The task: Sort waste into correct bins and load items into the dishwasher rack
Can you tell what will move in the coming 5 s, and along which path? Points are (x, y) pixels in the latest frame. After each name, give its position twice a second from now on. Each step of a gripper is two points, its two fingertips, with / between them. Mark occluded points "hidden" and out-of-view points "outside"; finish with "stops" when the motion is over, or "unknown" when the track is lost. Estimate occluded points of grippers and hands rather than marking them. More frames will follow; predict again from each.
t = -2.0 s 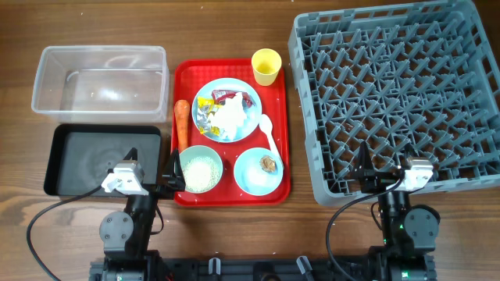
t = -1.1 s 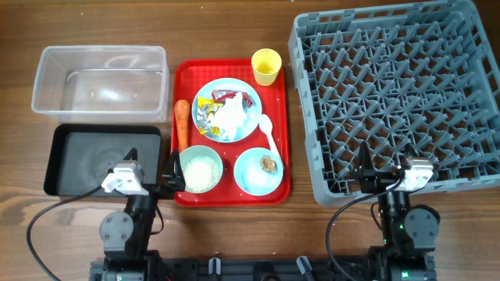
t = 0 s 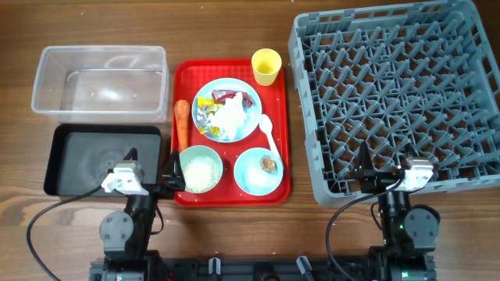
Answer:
robot's left gripper: (135, 149)/(173, 149) (135, 149)/(173, 149) (137, 147)/(174, 148) (144, 129)/(183, 116) (204, 140)/(206, 139) (216, 140)/(216, 140) (215, 159)/(225, 158) (216, 167)/(226, 166) (217, 169)/(224, 168) (220, 168)/(220, 168) (217, 170)/(217, 170)

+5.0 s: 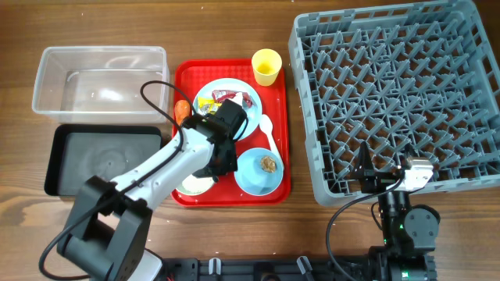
green bowl: (194, 172) (188, 163) (101, 162) (86, 159) (89, 156) (92, 152) (91, 152) (89, 152) (87, 151) (83, 150) (80, 143)
white rice: (196, 176) (190, 167) (103, 167) (87, 165) (89, 164) (91, 162) (92, 168) (93, 175) stops
robot's left gripper: (217, 170)/(217, 170) (212, 158)/(212, 158) (114, 141)/(114, 141) (83, 130)/(83, 130) (91, 141)/(91, 141) (107, 141)/(107, 141) (85, 156)/(86, 156) (87, 150)/(87, 150) (87, 151)/(87, 151) (80, 148)/(80, 148) (75, 146)/(75, 146)

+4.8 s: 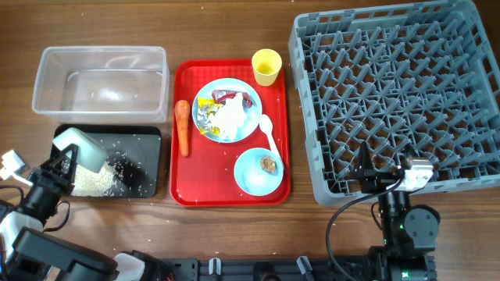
green bowl: (80, 149) (80, 134) (157, 154) (203, 167) (204, 172) stops
robot's left gripper: (76, 146)/(76, 146) (76, 131)/(76, 131) (200, 125)/(200, 125) (223, 170)/(224, 170) (221, 157)/(237, 159) (256, 157)/(272, 162) (256, 159)/(272, 163) (256, 164)/(274, 168) (251, 164)/(278, 170) (259, 169)/(270, 171) (246, 167)/(271, 173)

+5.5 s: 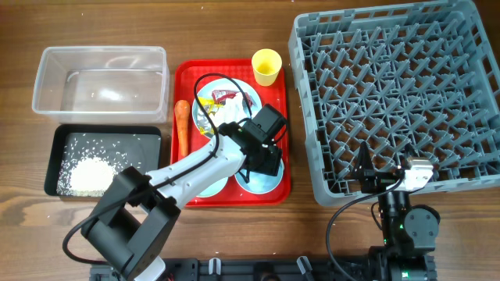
robot's left gripper: (251, 159)/(275, 165) (252, 161)/(273, 166) (254, 162)/(271, 166) (254, 163)/(270, 166) (255, 164)/(264, 166) (196, 135)/(207, 135) (84, 132)/(92, 126) (74, 153)/(80, 146) (72, 156)/(82, 146) (72, 149)/(81, 139) (161, 117)/(178, 112)

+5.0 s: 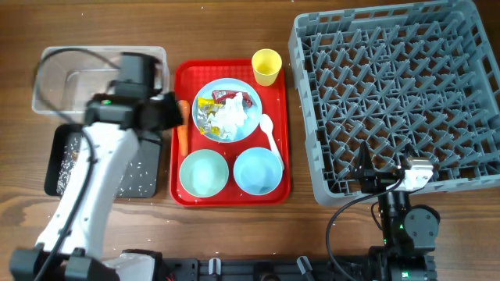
carrot: (182, 127) (182, 127) (182, 127) (182, 127) (182, 127) (186, 126) hidden hidden (98, 151) (107, 151) (116, 151)
robot's left gripper: (161, 117)/(178, 112) (190, 118)/(198, 116) (189, 122)/(195, 121) (177, 121)/(191, 119) (177, 121)/(192, 119) (182, 125)/(186, 124) (173, 120)/(179, 119) (148, 145)/(155, 144) (83, 151)/(87, 144) (103, 151)/(105, 145) (106, 154)/(112, 139)

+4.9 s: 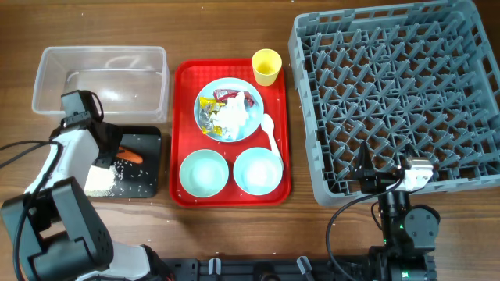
crumpled white napkin: (231, 116) (231, 116) (231, 116) (231, 116) (231, 116) (231, 116) (231, 116) (231, 114) (228, 102) hidden hidden
robot's left gripper: (108, 155)/(113, 142) (111, 128)/(115, 120) (182, 113)/(195, 108) (201, 120)/(227, 115) (202, 108)/(230, 103) (221, 116)/(245, 114) (217, 116)/(242, 114) (220, 121)/(236, 120) (224, 104)/(224, 104) (137, 78)/(138, 77) (103, 92)/(109, 87)

